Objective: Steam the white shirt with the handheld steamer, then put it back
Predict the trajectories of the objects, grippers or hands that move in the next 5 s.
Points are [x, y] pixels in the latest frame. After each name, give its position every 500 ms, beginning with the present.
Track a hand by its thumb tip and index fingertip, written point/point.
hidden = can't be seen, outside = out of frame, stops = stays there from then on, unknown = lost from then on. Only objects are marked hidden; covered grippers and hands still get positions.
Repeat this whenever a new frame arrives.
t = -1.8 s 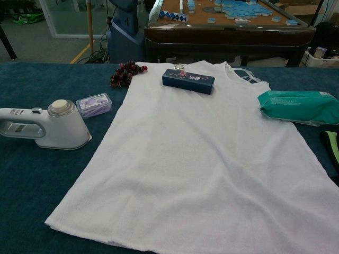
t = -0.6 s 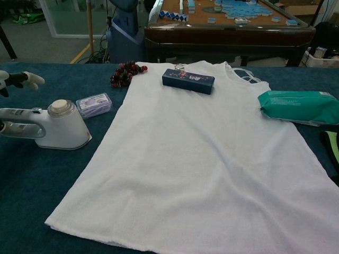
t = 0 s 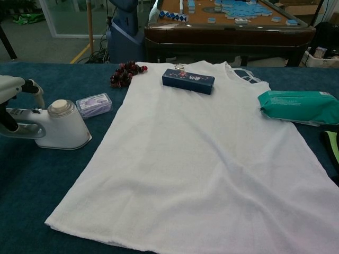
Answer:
white handheld steamer: [49, 126] [50, 125] [54, 124] [59, 123] [61, 112] [71, 108] [99, 112] [124, 119] [136, 133] [152, 141] [151, 132]
left robot hand: [29, 131]/[42, 108] [38, 129]/[46, 110] [44, 128]/[51, 110] [50, 126]/[56, 109] [53, 114]/[55, 96] [62, 110]/[65, 90] [89, 112]/[93, 92] [113, 118]/[116, 99] [126, 130]/[128, 112] [142, 137]/[145, 118] [142, 129]/[144, 110]
right robot hand: outside outside outside outside outside [338, 146]/[322, 97] [320, 191]/[278, 146] [313, 215]/[266, 172] [311, 224]/[265, 181] [315, 229]/[267, 185] [317, 230]/[268, 185]

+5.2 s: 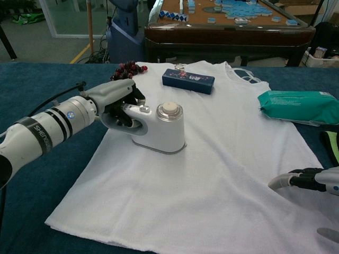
white handheld steamer: [149, 128] [142, 124] [138, 139] [122, 150] [104, 159] [99, 163] [113, 155] [120, 142] [113, 129] [113, 137] [123, 145]
left robot hand: [140, 124]/[142, 106] [133, 122]/[135, 104] [128, 137]/[131, 119] [111, 147]/[117, 129] [92, 157]/[101, 138] [85, 161]/[96, 141] [101, 151]/[109, 132] [108, 137]/[115, 119] [103, 126]/[109, 108] [102, 132]/[109, 115] [112, 140]/[119, 122]
right robot hand: [317, 230]/[269, 185] [316, 230]/[268, 185] [317, 233]/[268, 186] [317, 236]/[268, 188] [318, 239]/[268, 189] [321, 239]/[270, 190] [324, 237]/[272, 189] [325, 236]/[273, 189] [325, 235]/[273, 189] [325, 236]/[273, 189] [327, 237]/[274, 189]

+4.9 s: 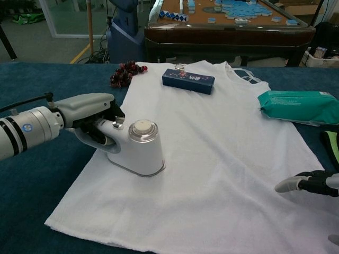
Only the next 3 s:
white handheld steamer: [126, 147] [115, 139] [61, 110] [56, 124] [53, 130] stops
left robot hand: [114, 142]/[121, 124] [103, 134]/[110, 116] [52, 112]/[57, 94] [44, 125]/[52, 105] [37, 130]/[60, 92] [11, 120]/[32, 72] outside
right robot hand: [328, 238]/[275, 189] [324, 234]/[272, 186] [316, 230]/[265, 183] [317, 205]/[268, 158] [320, 183]/[273, 137] [335, 152]/[292, 106] outside

